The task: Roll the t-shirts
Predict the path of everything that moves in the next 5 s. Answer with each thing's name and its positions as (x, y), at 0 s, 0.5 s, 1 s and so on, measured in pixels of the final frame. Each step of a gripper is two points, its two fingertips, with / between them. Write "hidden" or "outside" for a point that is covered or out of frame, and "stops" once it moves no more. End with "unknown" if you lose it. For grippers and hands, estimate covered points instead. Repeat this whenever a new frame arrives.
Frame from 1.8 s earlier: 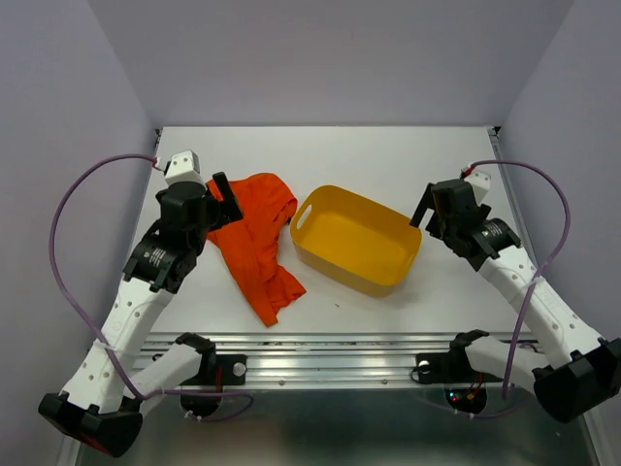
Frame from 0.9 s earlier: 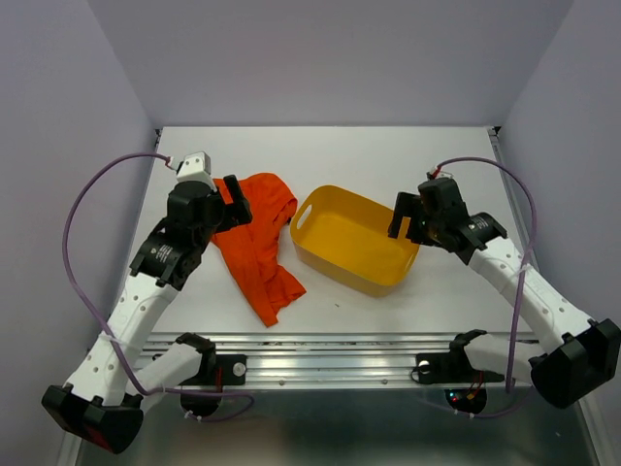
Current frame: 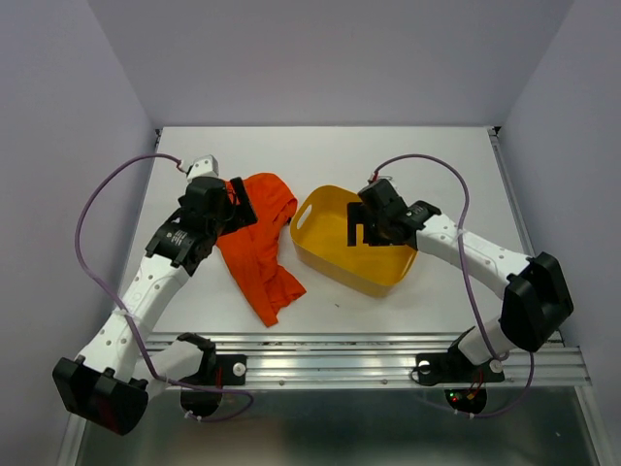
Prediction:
orange t-shirt: (256, 236) (256, 236) (256, 236) (256, 236) (256, 236) (256, 236) (256, 236) (255, 223) (255, 207) (254, 208) (248, 202)
yellow plastic basket: (355, 240) (375, 231) (401, 222) (422, 220) (432, 220) (432, 220) (432, 220) (445, 217) (459, 213) stops
robot's left gripper: (219, 219)/(252, 209) (219, 225)/(252, 215) (220, 228)/(252, 218) (223, 233)/(255, 224) (228, 254)/(257, 245) (211, 231)/(235, 219) (230, 224)/(230, 224) (228, 190)/(228, 190) (224, 170)/(224, 170) (228, 176)/(228, 176) (215, 153)/(215, 153)
robot's right gripper: (351, 239)/(383, 238) (387, 215)/(418, 221) (424, 198)/(454, 208) (445, 200)/(474, 213) (452, 193)/(482, 208) (352, 198)/(386, 199) (312, 236)/(344, 230) (351, 212)/(382, 213) (316, 199)/(345, 200) (286, 197)/(306, 200) (297, 184)/(297, 184)

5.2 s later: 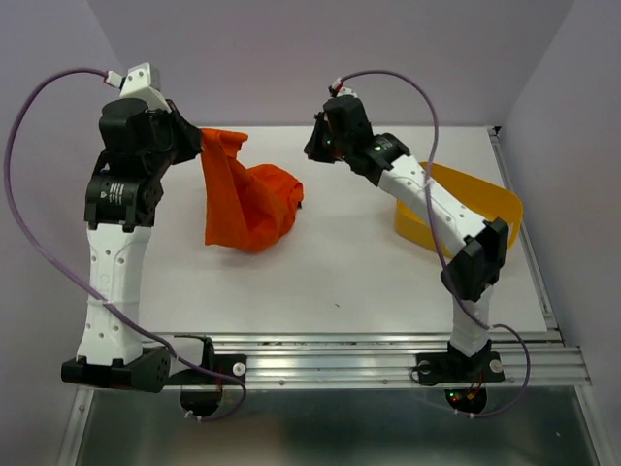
orange t-shirt: (245, 198) (238, 211) (240, 211) (239, 212) (274, 179) (279, 204) (284, 228) (284, 230) (284, 230) (285, 229) (285, 221)
robot's left gripper: (200, 130)/(200, 130) (204, 138)/(204, 138) (203, 139)/(203, 139) (204, 144)/(204, 144) (193, 128)/(193, 128) (210, 134)/(210, 134) (211, 181)/(238, 168) (216, 255)/(236, 245) (233, 270)/(250, 264) (234, 273)/(246, 270) (238, 255)/(238, 255)
robot's right gripper: (305, 150)/(305, 150) (286, 202)/(309, 203) (279, 223)/(301, 223) (288, 217)/(288, 217) (341, 147)/(341, 147) (349, 157)/(349, 157) (322, 185)/(348, 183) (330, 216)/(356, 216) (331, 216)/(357, 217) (331, 216)/(358, 218) (334, 225)/(360, 226)

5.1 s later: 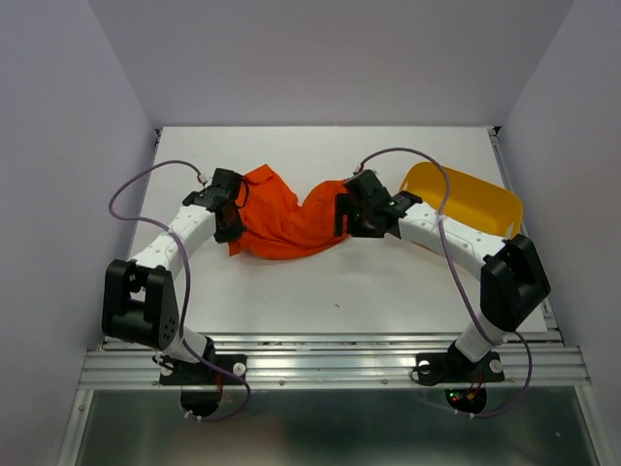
orange t-shirt: (285, 217) (278, 216) (277, 211) (283, 190) (289, 176) (292, 185) (298, 196) (303, 210) (306, 219) stops
robot's left gripper: (234, 239)/(234, 239) (219, 229)/(219, 229) (221, 226)/(221, 226) (207, 177)/(207, 177) (183, 135)/(183, 135) (189, 91)/(189, 91) (191, 156)/(193, 155) (195, 240)/(212, 225) (204, 262)/(222, 246) (210, 275)/(224, 261) (213, 248)/(213, 248)
robot's right gripper: (335, 232)/(361, 233) (334, 246)/(354, 246) (333, 229)/(334, 228) (336, 175)/(336, 175) (372, 128)/(372, 128) (351, 99)/(351, 99) (357, 152)/(357, 152) (350, 229)/(373, 228) (349, 244)/(371, 245) (350, 246)/(372, 247) (353, 250)/(375, 252)

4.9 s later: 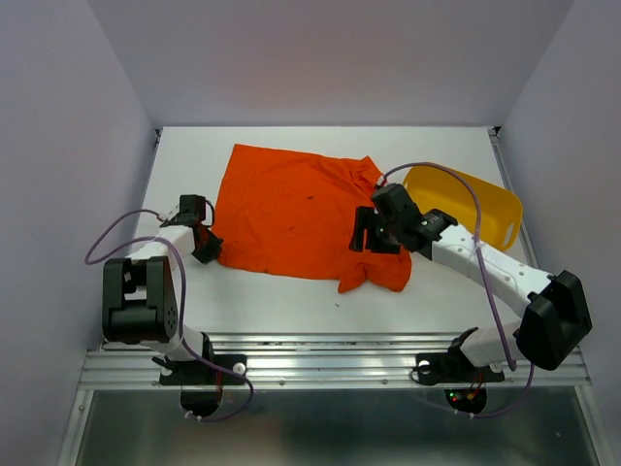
orange t-shirt: (307, 219) (301, 215) (297, 212) (277, 200) (288, 210) (288, 228) (288, 229) (284, 224) (279, 207) stops
robot's left gripper: (217, 255)/(217, 255) (192, 218)/(192, 218) (195, 222)/(195, 222) (174, 207)/(174, 207) (167, 207)/(167, 207) (176, 216)/(176, 216) (179, 225)/(179, 225) (182, 228)/(182, 228) (189, 226)/(189, 226) stops
robot's right gripper: (350, 246)/(372, 248) (365, 273)/(387, 277) (368, 289)/(378, 291) (343, 202)/(343, 202) (370, 220)/(372, 220) (360, 245)/(380, 245) (364, 261)/(365, 261) (345, 223)/(345, 223) (337, 195)/(345, 195) (356, 236)/(380, 236) (359, 249)/(374, 249)

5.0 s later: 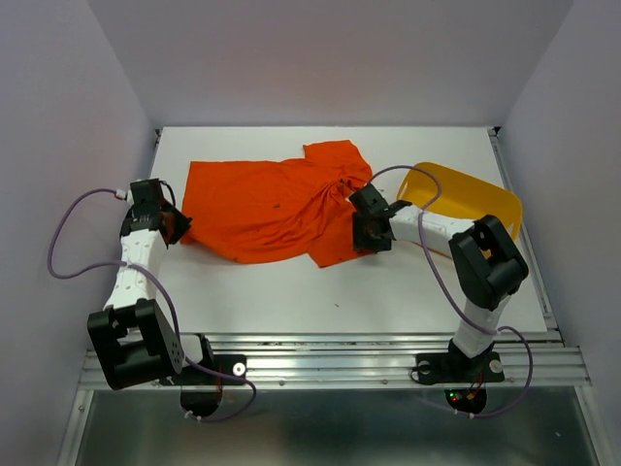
orange t-shirt: (278, 206) (280, 208) (286, 214) (287, 216) (287, 215) (287, 210) (286, 185) (307, 176) (312, 196) (267, 231) (268, 236)
robot's left gripper: (187, 227)/(187, 227) (186, 223)/(186, 223) (186, 222)/(186, 222) (186, 222)/(186, 222) (188, 223)/(188, 223) (188, 214)/(188, 214) (162, 146)/(162, 146) (131, 104)/(131, 104) (106, 108)/(106, 108) (123, 104)/(123, 104) (183, 155)/(183, 155)
robot's right gripper: (359, 249)/(374, 249) (356, 270)/(356, 270) (365, 292)/(388, 298) (357, 291)/(377, 300) (360, 289)/(360, 289) (363, 249)/(363, 249) (395, 145)/(395, 145) (476, 86)/(476, 86) (532, 60)/(532, 60) (418, 132)/(418, 132) (374, 162)/(374, 162)

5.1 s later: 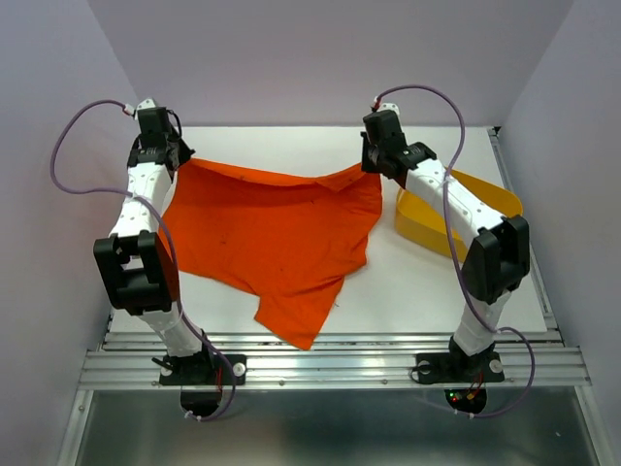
orange t-shirt: (272, 235) (270, 227) (274, 222) (278, 212) (277, 215) (273, 222) (269, 227) (268, 229) (267, 231) stops
robot's left gripper: (184, 154)/(184, 154) (185, 142)/(185, 142) (198, 127)/(198, 127) (210, 119)/(210, 119) (215, 125)/(215, 125) (215, 128)/(215, 128) (209, 131)/(209, 131) (210, 137)/(210, 137) (209, 147)/(209, 147) (202, 162)/(202, 162) (193, 169)/(207, 161)
robot's right gripper: (370, 161)/(370, 161) (374, 154)/(374, 154) (373, 143)/(373, 143) (384, 142)/(384, 142) (383, 170)/(383, 170) (366, 192)/(366, 192) (361, 214)/(361, 214) (359, 215)/(359, 215) (356, 225)/(356, 225) (352, 231)/(352, 231) (342, 248)/(356, 250)

